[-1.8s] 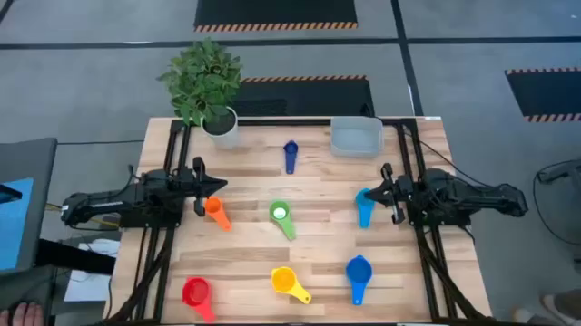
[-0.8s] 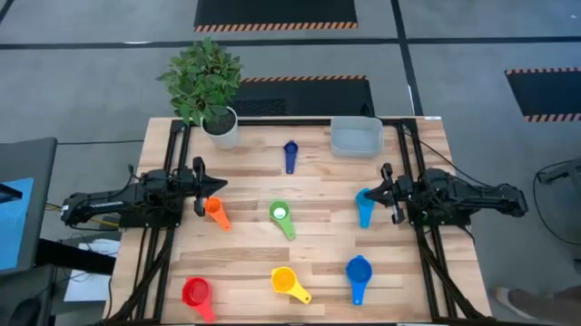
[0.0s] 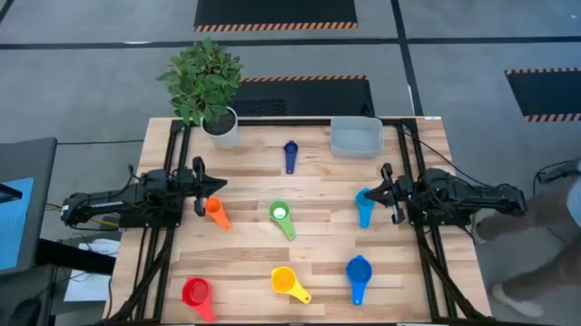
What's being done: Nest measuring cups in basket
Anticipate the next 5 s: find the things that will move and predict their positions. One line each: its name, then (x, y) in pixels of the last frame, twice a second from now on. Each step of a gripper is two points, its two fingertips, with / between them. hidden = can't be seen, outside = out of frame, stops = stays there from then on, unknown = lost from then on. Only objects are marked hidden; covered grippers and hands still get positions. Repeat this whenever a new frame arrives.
red measuring cup: (198, 297) (198, 297) (198, 297) (198, 297) (198, 297) (198, 293) (206, 287) (219, 277) (237, 263) (246, 259) (248, 261)
robot's left gripper: (227, 182)/(227, 182) (223, 167)/(223, 167) (225, 176)/(225, 176) (230, 218)/(230, 218) (213, 264)/(213, 265) (198, 275)/(199, 283) (198, 270)/(198, 276) (211, 263)/(211, 263) (241, 240)/(241, 240) (251, 243)/(250, 243) (250, 245)/(248, 247)
robot's right gripper: (365, 197)/(364, 194) (365, 194)/(364, 191) (369, 180)/(369, 178) (373, 173)/(372, 171) (369, 182)/(367, 178) (361, 186)/(359, 176) (359, 186)/(358, 177) (361, 182)/(360, 176) (352, 186)/(352, 183) (325, 199)/(326, 195) (301, 225)/(302, 221)

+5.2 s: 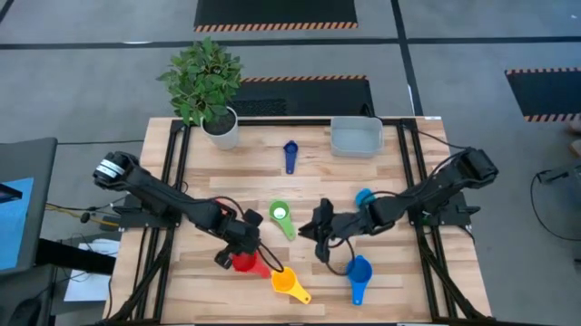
yellow measuring cup: (289, 283) (289, 283) (289, 283) (291, 282) (281, 268) (260, 253) (252, 256) stops
robot's left gripper: (252, 246)/(249, 250) (254, 244)/(249, 249) (256, 230)/(253, 237) (234, 215)/(235, 223) (221, 211)/(223, 216) (221, 213)/(221, 215) (221, 212)/(221, 212) (220, 214)/(220, 214) (220, 215)/(220, 216) (233, 220)/(233, 220) (254, 233)/(254, 233)
robot's right gripper: (298, 236)/(299, 231) (291, 255)/(292, 247) (282, 271)/(283, 257) (285, 271)/(286, 262) (277, 256)/(277, 254) (245, 230)/(245, 230) (236, 239)/(236, 238) (239, 248)/(239, 247) (243, 250)/(242, 241) (274, 270)/(272, 258) (268, 286)/(266, 279)

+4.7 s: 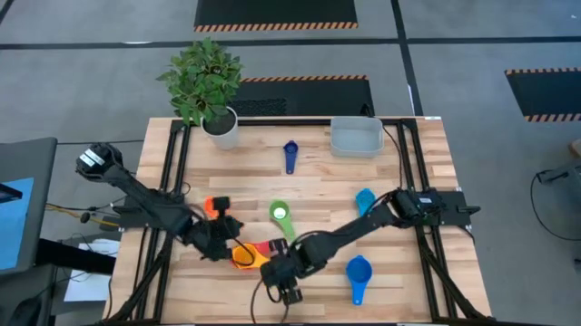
red measuring cup: (249, 254) (249, 255) (248, 257) (248, 259) (247, 261) (246, 264) (245, 269) stops
yellow measuring cup: (249, 257) (249, 257) (249, 258) (249, 258) (248, 260) (248, 263) (246, 267) stops
green measuring cup: (282, 218) (282, 218) (282, 218) (282, 218) (282, 218) (282, 218) (282, 218) (282, 218) (282, 218) (278, 225) (274, 232)
robot's left gripper: (244, 225)/(244, 225) (256, 229)/(256, 229) (260, 236)/(260, 236) (265, 243)/(265, 243) (263, 248)/(263, 248) (264, 254)/(264, 254) (261, 255)/(261, 255) (236, 237)/(236, 237) (220, 244)/(220, 244) (208, 275)/(208, 275) (223, 274)/(223, 274)
robot's right gripper: (275, 283)/(272, 273) (266, 286)/(264, 281) (267, 279)/(267, 276) (269, 259)/(269, 256) (272, 261)/(272, 258) (282, 231)/(282, 228) (295, 200)/(296, 197) (283, 208)/(289, 199) (280, 211)/(284, 204) (281, 215)/(282, 214) (266, 226)/(266, 224)

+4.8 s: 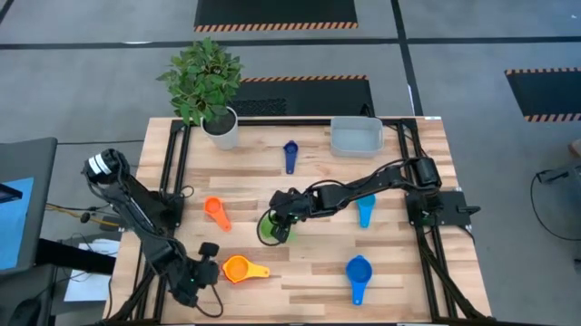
yellow measuring cup: (244, 269) (249, 269) (253, 270) stops
green measuring cup: (275, 229) (272, 237) (269, 246) (265, 254) (261, 260) (260, 262) (259, 263) (256, 266) stops
robot's left gripper: (217, 282)/(217, 282) (232, 267)/(232, 267) (236, 266)/(236, 266) (236, 260)/(236, 260) (236, 259)/(236, 259) (236, 259)/(236, 259) (236, 259)/(236, 259) (235, 259)/(235, 259) (234, 259)/(234, 259) (226, 224)/(226, 224) (222, 215)/(222, 215)
robot's right gripper: (270, 220)/(270, 220) (265, 232)/(266, 231) (264, 243)/(264, 242) (264, 244)/(264, 244) (256, 251)/(256, 251) (258, 252)/(259, 251) (258, 254)/(260, 250) (256, 258)/(260, 249) (255, 256)/(257, 249) (277, 231)/(280, 225) (340, 206)/(343, 204)

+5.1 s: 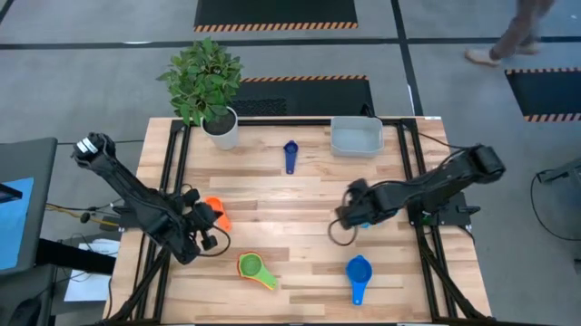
red measuring cup: (254, 270) (254, 270) (254, 270) (254, 270) (255, 270) (256, 270) (263, 266) (274, 274) (269, 266) stops
yellow measuring cup: (255, 269) (255, 269) (255, 269) (255, 269) (256, 269) (257, 269) (264, 264) (275, 272) (270, 264) (272, 264) (274, 260)
green measuring cup: (255, 269) (255, 269) (255, 269) (255, 269) (256, 269) (258, 268) (266, 264) (277, 269) (272, 262) (274, 262) (275, 258)
robot's left gripper: (222, 213)/(223, 213) (223, 209)/(225, 214) (230, 212)/(232, 218) (231, 210)/(233, 215) (231, 210)/(233, 215) (231, 210)/(233, 215) (231, 210)/(233, 215) (234, 218)/(235, 223) (254, 253)/(252, 260) (261, 259)/(257, 266) (261, 263)/(261, 264)
robot's right gripper: (354, 204)/(358, 202) (366, 235)/(369, 233) (328, 239)/(334, 234) (272, 240)/(276, 233) (255, 257)/(258, 244) (256, 258)/(257, 251) (261, 250)/(261, 247) (267, 259)/(267, 258) (263, 250)/(263, 249) stops

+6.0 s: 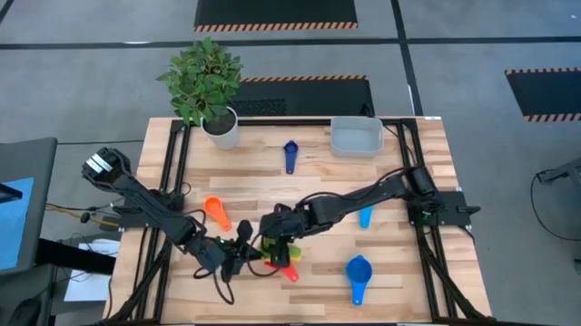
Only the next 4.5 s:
yellow measuring cup: (278, 248) (265, 221) (264, 214) stops
green measuring cup: (279, 246) (264, 219) (264, 212) stops
large blue measuring cup: (359, 276) (359, 276) (359, 276) (358, 276) (358, 276) (357, 275) (324, 252) (282, 252) (280, 261) (287, 259)
robot's left gripper: (263, 255)/(263, 255) (252, 226)/(252, 226) (253, 221)/(253, 223) (258, 210)/(257, 219) (256, 220)/(256, 230) (254, 225)/(254, 235) stops
robot's right gripper: (265, 254)/(267, 238) (297, 240)/(302, 224) (331, 243)/(340, 230) (359, 270)/(372, 260) (364, 266)/(377, 257) (365, 262)/(366, 261) (331, 243)/(331, 243) (291, 237)/(291, 237) (283, 248)/(283, 248) (283, 247)/(283, 246)

